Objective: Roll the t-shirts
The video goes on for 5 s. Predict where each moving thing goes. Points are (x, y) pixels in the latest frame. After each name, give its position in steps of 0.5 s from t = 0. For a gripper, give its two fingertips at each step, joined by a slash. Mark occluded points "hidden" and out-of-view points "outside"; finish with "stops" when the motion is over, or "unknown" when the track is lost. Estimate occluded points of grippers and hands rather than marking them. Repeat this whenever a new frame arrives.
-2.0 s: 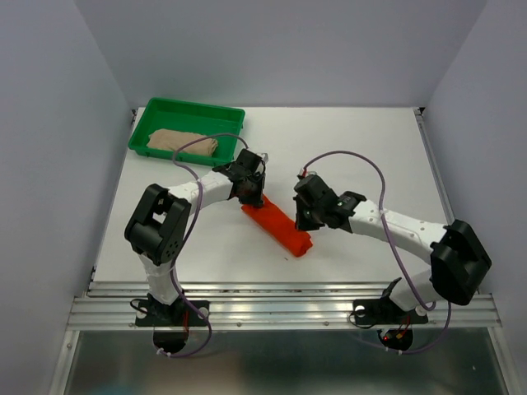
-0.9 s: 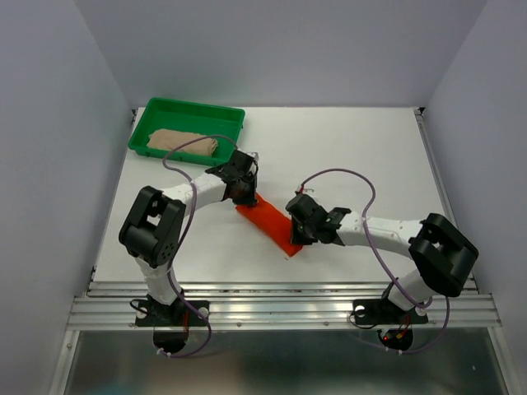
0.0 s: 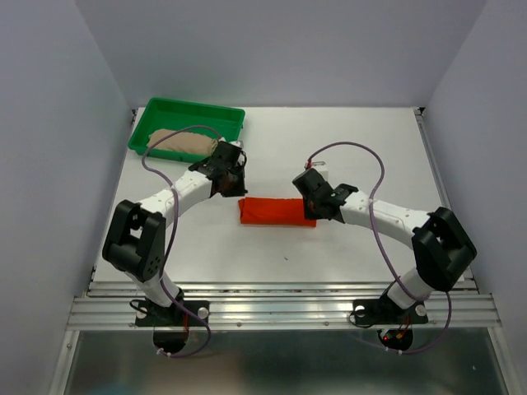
green plastic tray: (187, 132) (187, 132) (187, 132) (187, 132) (187, 132) (185, 132) (189, 132) (230, 140) (236, 141) stops
rolled beige t-shirt: (183, 142) (183, 142) (183, 142) (183, 142) (183, 142) (182, 142) (184, 142) (227, 151) (233, 151) stops
robot's left gripper: (244, 193)/(244, 193) (254, 189)/(254, 189) (265, 205)/(265, 205) (264, 196)/(264, 196) (242, 178)/(242, 178) (221, 132)/(242, 130) (234, 145)/(251, 145) (274, 147)/(289, 147) (284, 135)/(300, 134) (228, 173)/(250, 168) (230, 219)/(250, 212)
robot's right gripper: (312, 211)/(312, 211) (305, 210)/(305, 210) (304, 206)/(304, 206) (291, 200)/(291, 200) (282, 207)/(282, 207) (282, 173)/(301, 175) (295, 177)/(317, 179) (314, 193)/(336, 199) (317, 208)/(336, 217) (305, 207)/(320, 215) (301, 204)/(314, 211)

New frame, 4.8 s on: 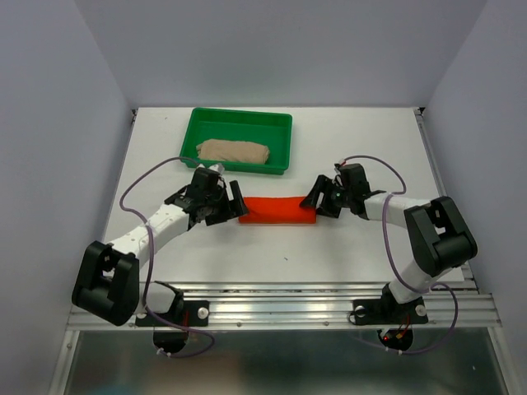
rolled red t-shirt: (277, 210) (277, 210) (278, 209) (279, 208) (279, 209) (279, 209) (280, 209) (281, 209) (280, 209) (280, 208) (273, 188)
robot's left gripper: (228, 218)/(249, 212) (234, 217)/(251, 210) (239, 214)/(252, 208) (249, 212)/(252, 210) (240, 215)/(254, 208) (237, 211)/(253, 203) (252, 207)/(252, 206) (252, 207)/(253, 207) (252, 206)/(253, 206) (251, 205)/(252, 204) (249, 192)/(250, 191)
robot's right gripper: (301, 204)/(314, 211) (301, 205)/(314, 211) (301, 204)/(314, 211) (301, 204)/(314, 211) (301, 204)/(314, 211) (301, 204)/(314, 211) (301, 204)/(315, 211) (311, 202)/(327, 210) (307, 207)/(314, 211) (309, 208)/(309, 208) (310, 198)/(310, 198)

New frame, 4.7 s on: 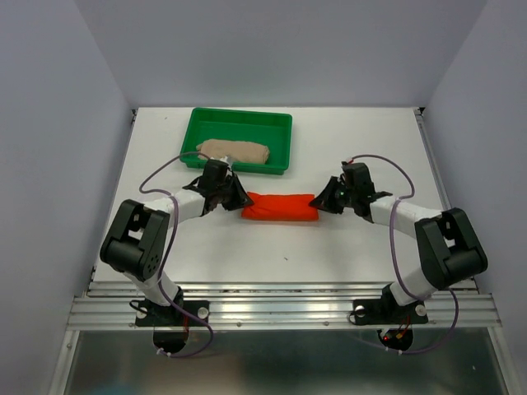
rolled red t-shirt: (280, 207) (268, 176) (256, 146) (244, 117) (242, 121) (241, 126) (239, 129) (236, 128) (240, 128) stops
robot's left gripper: (250, 203)/(251, 202) (248, 188)/(249, 187) (229, 128)/(231, 127) (216, 106)/(217, 106) (213, 118)/(214, 118) (214, 126)/(215, 126) (212, 126)/(213, 126) (210, 126)/(211, 126) (216, 126)/(218, 126) (209, 130)/(224, 123) (192, 100)/(212, 92)
robot's right gripper: (311, 204)/(311, 204) (309, 195)/(309, 195) (294, 141)/(294, 141) (274, 121)/(274, 121) (269, 127)/(269, 127) (268, 130)/(268, 130) (264, 127)/(269, 128) (263, 127)/(272, 129) (265, 125)/(273, 127) (265, 118)/(281, 122) (308, 121)/(332, 128)

